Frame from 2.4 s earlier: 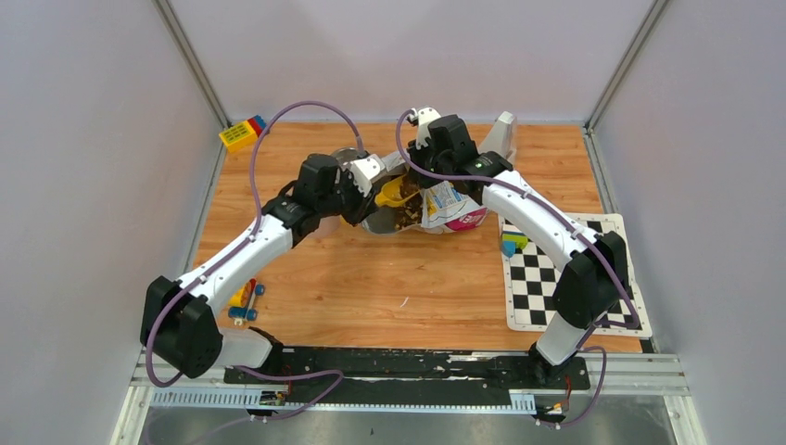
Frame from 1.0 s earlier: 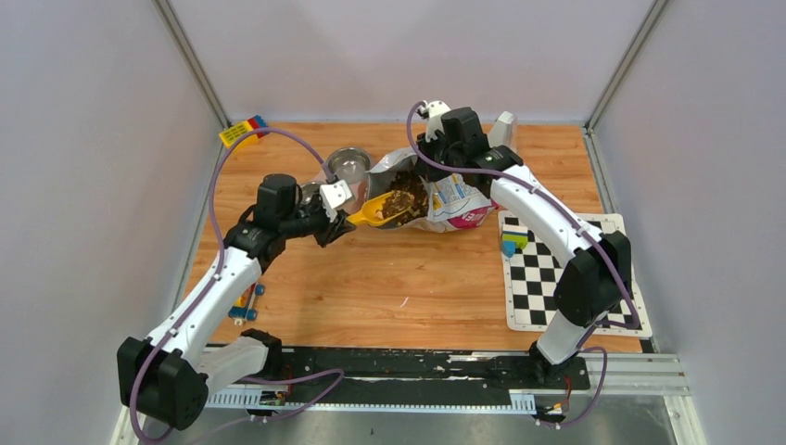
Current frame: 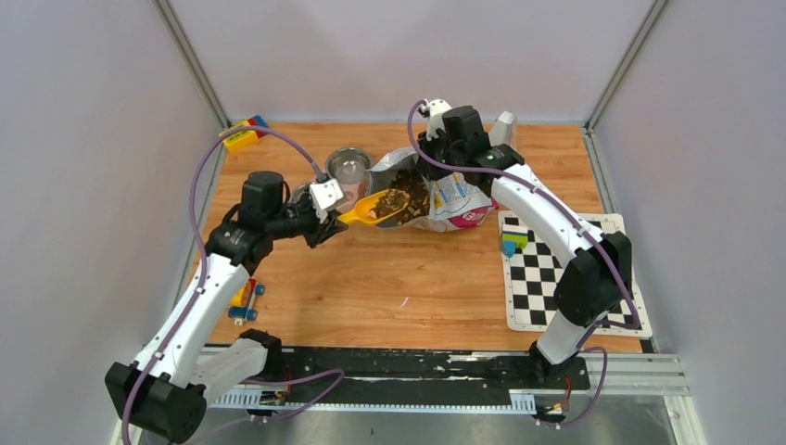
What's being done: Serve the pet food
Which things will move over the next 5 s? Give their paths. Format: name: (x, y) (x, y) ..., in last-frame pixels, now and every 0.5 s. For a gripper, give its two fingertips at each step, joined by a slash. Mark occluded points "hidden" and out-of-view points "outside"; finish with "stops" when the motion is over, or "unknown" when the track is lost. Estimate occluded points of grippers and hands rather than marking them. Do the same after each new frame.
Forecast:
yellow plastic scoop: (368, 210) (358, 194) (347, 178) (337, 171) (334, 172) (331, 171) (326, 176) (322, 172) (326, 173) (335, 173) (340, 171)
robot's left gripper: (343, 219)/(347, 225) (334, 206)/(338, 213) (323, 195)/(328, 201) (315, 188)/(320, 193) (313, 187)/(318, 191) (312, 181)/(317, 185) (308, 185)/(313, 189) (306, 178)/(310, 182) (311, 177)/(316, 182) (316, 175)/(320, 180) (319, 167)/(321, 173)

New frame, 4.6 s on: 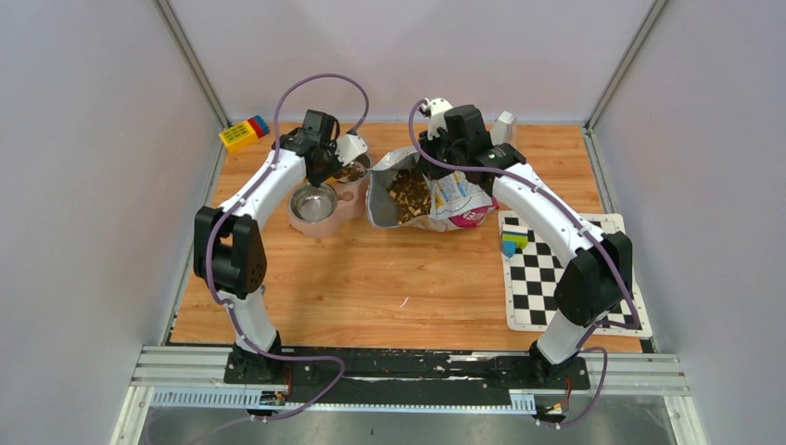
yellow plastic scoop: (338, 173) (340, 170) (342, 168) (342, 168) (340, 161) (337, 149) (344, 157) (359, 172) (372, 184) (382, 194) (387, 203)
robot's left gripper: (317, 174)/(321, 179) (319, 163)/(321, 170) (319, 157)/(320, 164) (317, 158)/(317, 164) (306, 146)/(310, 153) (305, 153)/(310, 159) (315, 164)/(320, 171) (332, 181)/(336, 188) (345, 195)/(348, 203) (358, 206)/(361, 213) (372, 194)/(375, 201)

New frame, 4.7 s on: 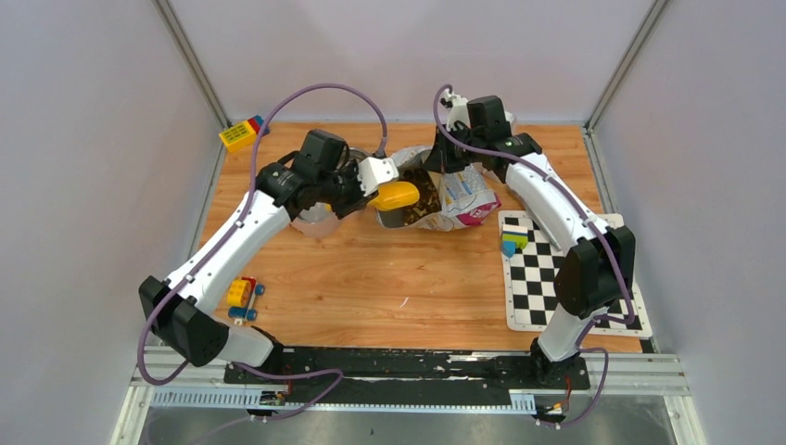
yellow plastic scoop: (386, 198) (388, 205) (391, 216) (397, 225) (397, 220) (397, 217) (397, 214) (397, 209) (390, 207) (388, 212) (396, 213)
robot's left gripper: (364, 199)/(366, 206) (376, 202)/(378, 209) (374, 211)/(376, 218) (369, 224)/(372, 231) (370, 223)/(374, 229) (379, 215)/(382, 221) (385, 209)/(389, 215) (389, 208)/(393, 213) (372, 204)/(377, 209) (375, 213)/(379, 219) (383, 213)/(387, 218)
robot's right gripper: (426, 166)/(426, 166) (425, 165)/(426, 165) (415, 179)/(415, 179) (407, 190)/(407, 190) stops

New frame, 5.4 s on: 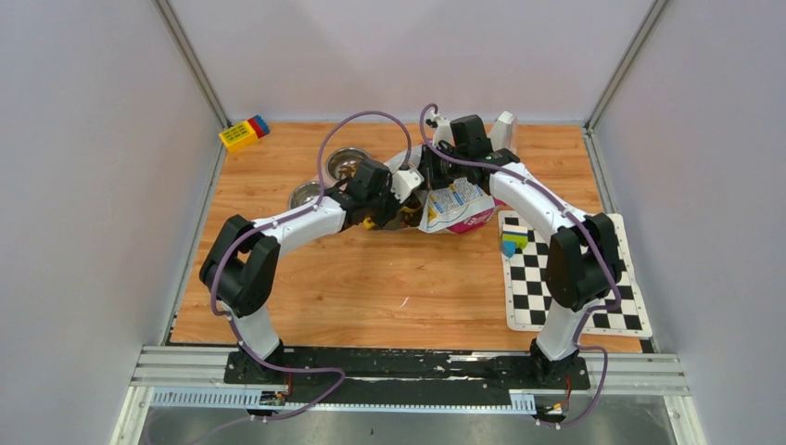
yellow plastic scoop: (400, 213) (394, 205) (388, 199) (387, 206) (385, 209) (380, 207) (379, 210) (385, 210) (384, 202) stops
robot's left gripper: (390, 209)/(394, 214) (388, 206)/(392, 211) (375, 205)/(379, 210) (375, 214)/(378, 220) (360, 213)/(364, 219) (352, 214)/(356, 220) (357, 222)/(360, 228) (363, 218)/(367, 223) (364, 208)/(367, 212) (368, 212)/(371, 216) (364, 206)/(368, 211)

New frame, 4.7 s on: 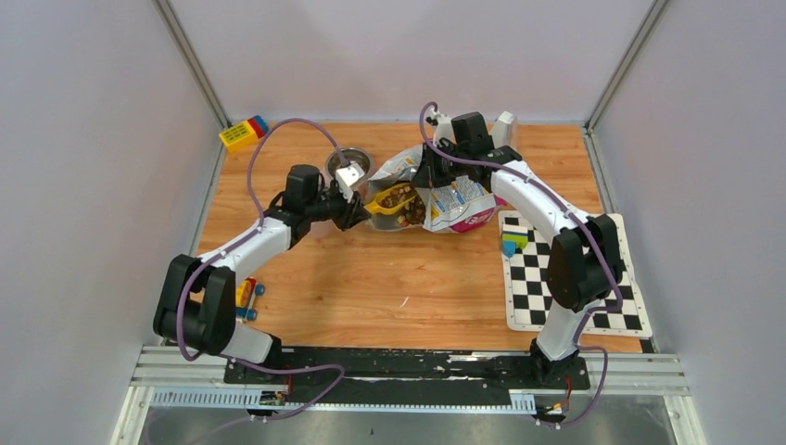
yellow plastic scoop: (386, 202) (388, 199) (388, 193) (386, 199) (376, 208) (362, 202) (355, 201) (344, 203) (329, 201) (312, 196) (300, 201)
robot's left gripper: (366, 210)/(370, 215) (371, 208)/(375, 213) (375, 197)/(379, 201) (368, 204)/(372, 210) (351, 214)/(355, 220) (339, 212)/(343, 217) (331, 210)/(335, 215) (323, 216)/(327, 222) (307, 214)/(312, 219) (291, 208)/(297, 212) (281, 215)/(287, 219)

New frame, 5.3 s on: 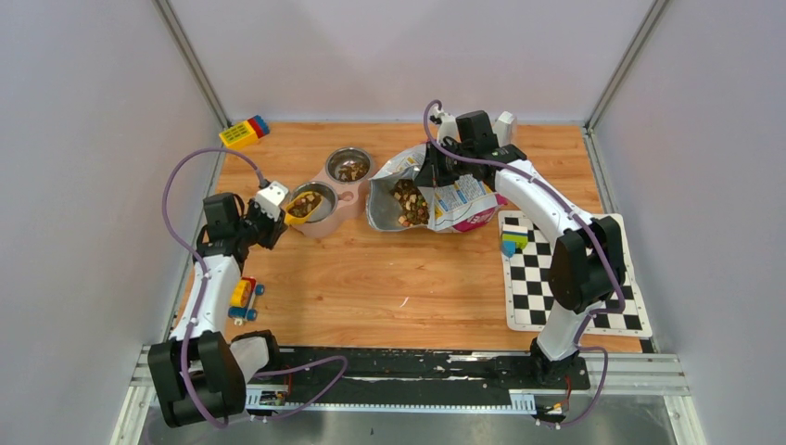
robot's left gripper: (280, 222)/(285, 226) (275, 222)/(281, 227) (272, 223)/(277, 227) (270, 219)/(274, 224) (273, 217)/(277, 222) (272, 213)/(277, 218) (272, 212)/(277, 218) (278, 210)/(281, 216) (282, 199)/(285, 205) stops

